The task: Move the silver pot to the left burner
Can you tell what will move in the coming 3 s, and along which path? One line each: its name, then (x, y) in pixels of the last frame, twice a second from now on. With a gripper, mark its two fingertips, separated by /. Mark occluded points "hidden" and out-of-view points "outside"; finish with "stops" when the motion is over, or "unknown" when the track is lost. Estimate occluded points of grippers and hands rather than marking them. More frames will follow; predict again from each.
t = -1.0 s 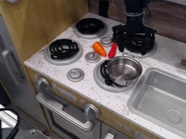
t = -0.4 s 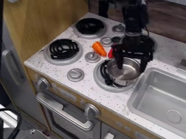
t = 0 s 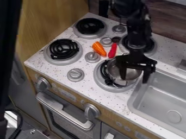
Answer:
silver pot: (124, 71) (123, 73) (120, 74) (103, 61) (86, 53) (70, 48) (64, 48)
black robot gripper: (123, 80)/(144, 83) (129, 82)/(147, 89) (131, 81)/(139, 85) (117, 67)/(120, 68) (98, 57)/(102, 58) (82, 51)/(85, 53) (76, 51)/(79, 53)

